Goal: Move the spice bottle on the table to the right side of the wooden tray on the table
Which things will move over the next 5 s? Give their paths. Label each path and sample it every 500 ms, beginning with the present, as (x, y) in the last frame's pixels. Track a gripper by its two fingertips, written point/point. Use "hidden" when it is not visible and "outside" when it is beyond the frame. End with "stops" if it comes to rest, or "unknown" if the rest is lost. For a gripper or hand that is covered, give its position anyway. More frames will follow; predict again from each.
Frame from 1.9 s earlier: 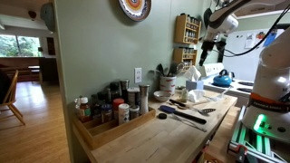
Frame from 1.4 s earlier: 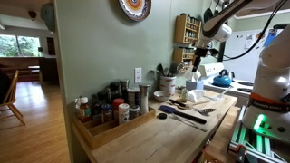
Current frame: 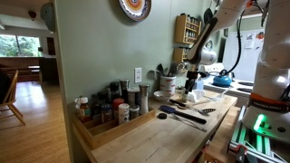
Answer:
small glass spice bottle: (184, 95) (184, 95) (184, 95) (184, 95) (184, 95) (184, 95) (184, 94) (184, 92) (181, 85) (176, 76) (172, 65)
gripper: (190, 92)/(186, 94) (189, 93)/(185, 95) (189, 93)/(184, 95) (188, 93)/(183, 95) (187, 94)/(182, 96) (186, 95)/(182, 96) (186, 95)/(182, 96) (187, 92)/(185, 93) (180, 83)/(179, 85) (177, 74)/(176, 76) (172, 64)/(174, 66)

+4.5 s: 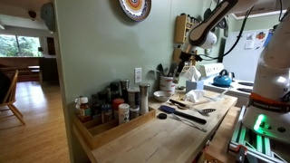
small glass spice bottle: (176, 77) (173, 66) (164, 64) (159, 72) (156, 76) (155, 78) (151, 83) (148, 88) (148, 93) (147, 97) (146, 98)
gripper: (177, 75)/(176, 77) (173, 65)/(174, 66) (164, 62)/(165, 64) (159, 70)/(160, 72) (156, 74)/(157, 76) (155, 75)/(156, 77) (151, 81)/(152, 83) (148, 85)/(149, 87) (148, 91)/(149, 93) (148, 94)/(147, 96) (148, 95)/(146, 97)

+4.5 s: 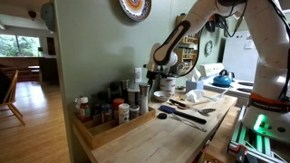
gripper: (148, 94)/(147, 96) (148, 95)/(146, 97) (147, 95)/(145, 97) (147, 96)/(145, 98) (148, 94)/(145, 97) (151, 91)/(149, 95) (160, 90)/(160, 93) (180, 87)/(179, 88) (194, 78)/(190, 80) (197, 68)/(193, 71) (197, 68)/(193, 71)

